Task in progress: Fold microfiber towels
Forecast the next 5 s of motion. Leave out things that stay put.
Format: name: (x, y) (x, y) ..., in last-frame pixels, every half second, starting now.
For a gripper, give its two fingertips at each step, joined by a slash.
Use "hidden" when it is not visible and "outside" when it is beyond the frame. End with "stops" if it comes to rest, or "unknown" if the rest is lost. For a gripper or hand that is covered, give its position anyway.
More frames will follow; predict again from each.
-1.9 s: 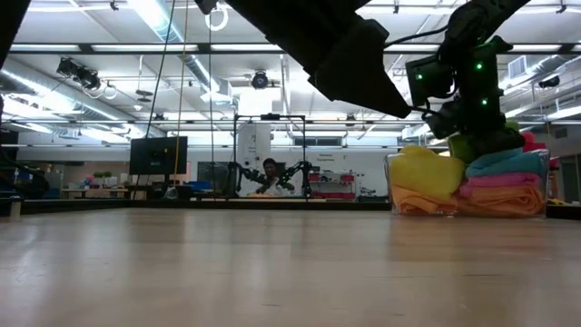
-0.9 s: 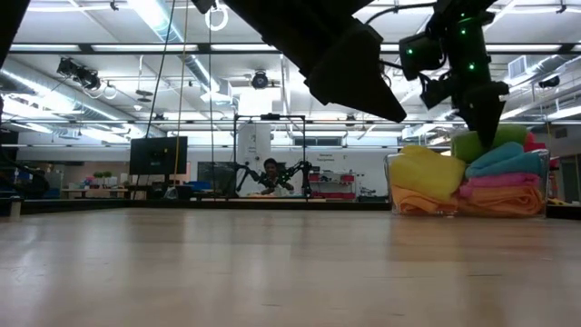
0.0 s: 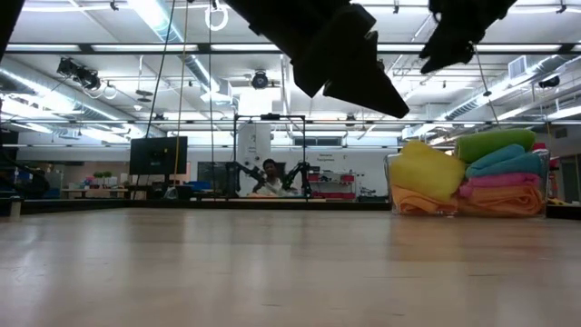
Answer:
robot's left gripper: (404, 112)/(405, 113) (422, 86)/(423, 86) outside outside outside outside outside outside outside (142, 29)/(142, 29) (154, 83)/(152, 82)
robot's right gripper: (420, 62)/(422, 77) (438, 18)/(427, 48) (469, 27)/(446, 55) (495, 36)/(457, 65) (488, 38)/(456, 72) stops

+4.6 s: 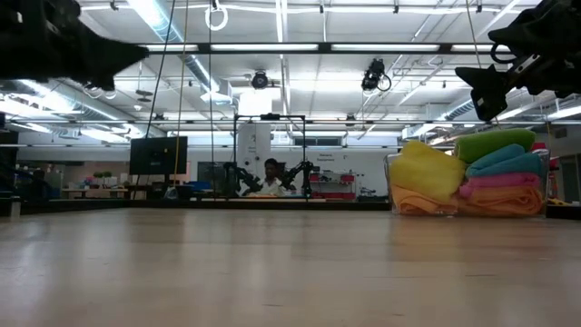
robot's left gripper: (147, 45)/(147, 45) (154, 87)/(152, 86) stops

